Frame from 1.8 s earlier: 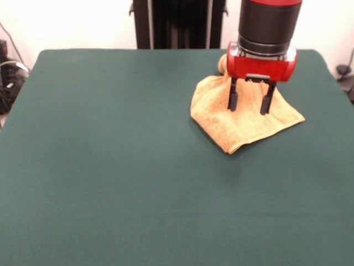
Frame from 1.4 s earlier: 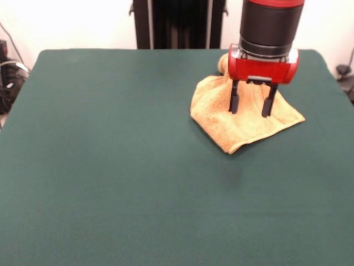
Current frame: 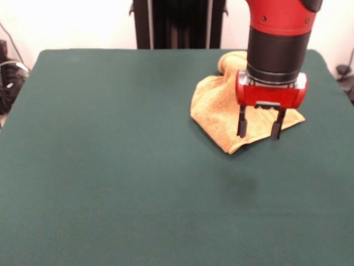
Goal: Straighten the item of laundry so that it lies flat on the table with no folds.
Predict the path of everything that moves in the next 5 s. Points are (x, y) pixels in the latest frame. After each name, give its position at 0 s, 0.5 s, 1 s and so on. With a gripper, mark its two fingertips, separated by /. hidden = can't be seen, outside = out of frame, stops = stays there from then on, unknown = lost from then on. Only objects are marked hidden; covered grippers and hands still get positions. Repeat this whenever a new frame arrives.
gripper: (272, 141)/(247, 138) (267, 137)/(243, 134) (260, 125)/(234, 122) (215, 116)/(187, 112) (203, 115)/(177, 111) (216, 117)/(190, 113) (225, 116)/(199, 113) (223, 115)/(198, 112) (223, 118)/(198, 116) (233, 121)/(207, 120) (233, 122)/(208, 120)

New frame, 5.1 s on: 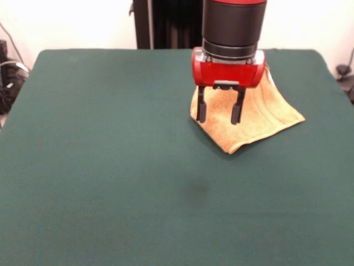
gripper: (233, 122)/(208, 120) (232, 130)/(208, 129) (233, 136)/(209, 135) (233, 137)/(209, 135) (236, 137)/(213, 135) (250, 135)/(227, 134) (252, 135)/(229, 134) (251, 134)/(229, 133) (251, 132)/(229, 131) (246, 133)/(224, 133) (244, 140)/(223, 140)

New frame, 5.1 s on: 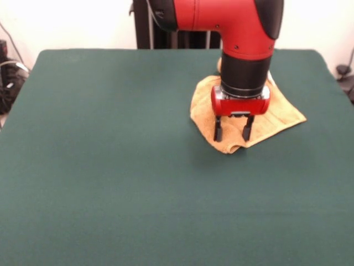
orange towel: (243, 105) (243, 105) (243, 105) (243, 106) (243, 106) (243, 107) (243, 108) (243, 113) (242, 118) (241, 123) (240, 125)
gripper: (244, 140)/(224, 140) (244, 140)/(224, 140) (244, 141)/(224, 140) (234, 140)/(234, 140) (234, 140)/(234, 140) (234, 142)/(234, 142) (233, 143)/(232, 143) (231, 147)/(231, 147) (230, 152)/(230, 152) stops

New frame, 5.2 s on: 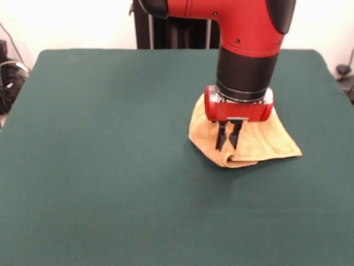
orange towel: (240, 126) (237, 127) (233, 129) (232, 133) (233, 135) (233, 134) (233, 136) (231, 144) stops
gripper: (228, 149)/(228, 149) (227, 138)/(226, 138) (222, 130)/(222, 130) (223, 136)/(223, 136) (225, 139)/(225, 139) (225, 137)/(224, 137) (225, 136)/(224, 136) (237, 135)/(211, 134) (237, 135)/(212, 133) (240, 136)/(214, 134) (249, 139)/(222, 138)

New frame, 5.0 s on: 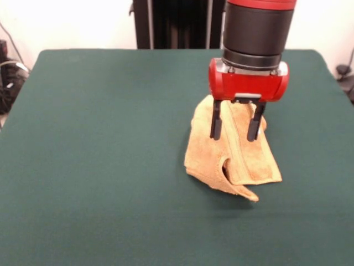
gripper: (249, 139)/(222, 138) (251, 141)/(223, 139) (248, 151)/(220, 149) (245, 159)/(218, 157) (241, 170)/(215, 168) (239, 173)/(214, 171) (237, 173)/(213, 171) (242, 171)/(218, 170) (243, 170)/(218, 169) (242, 174)/(218, 172) (241, 184)/(216, 182)

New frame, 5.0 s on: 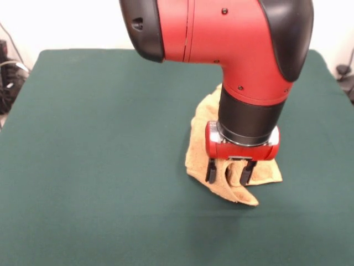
orange towel: (232, 146) (232, 146) (232, 146) (232, 147) (232, 147) (231, 147) (230, 148) (222, 150) (212, 151) (205, 152) (202, 158)
gripper: (241, 184)/(216, 182) (241, 184)/(216, 182) (241, 184)/(216, 182) (235, 187)/(218, 186) (227, 186)/(227, 186) (226, 187)/(226, 187) (213, 190)/(213, 190) (190, 186)/(190, 186) (166, 181)/(166, 181) (152, 182)/(152, 182) (147, 194)/(147, 194)

